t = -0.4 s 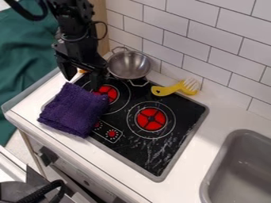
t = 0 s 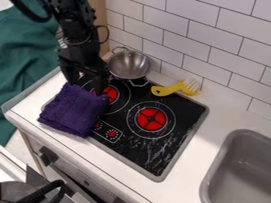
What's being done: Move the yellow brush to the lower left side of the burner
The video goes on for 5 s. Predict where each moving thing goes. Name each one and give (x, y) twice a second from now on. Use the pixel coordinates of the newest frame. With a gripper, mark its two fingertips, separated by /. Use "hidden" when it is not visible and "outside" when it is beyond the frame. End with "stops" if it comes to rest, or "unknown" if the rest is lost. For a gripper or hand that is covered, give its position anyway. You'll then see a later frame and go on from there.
yellow brush: (178, 88) (178, 88) (178, 88) (178, 88) (176, 87) (170, 86) (168, 86) (173, 68) (131, 47) (78, 67) (61, 90)
black robot gripper: (72, 84)/(99, 95) (102, 81)/(127, 93) (132, 78)/(155, 91) (163, 75)/(183, 89) (166, 79)/(186, 93) (161, 83)/(179, 94) (163, 88)/(173, 94) (170, 74)/(177, 79) (131, 50)/(138, 55) (76, 71)/(84, 76) (58, 93)/(66, 98)

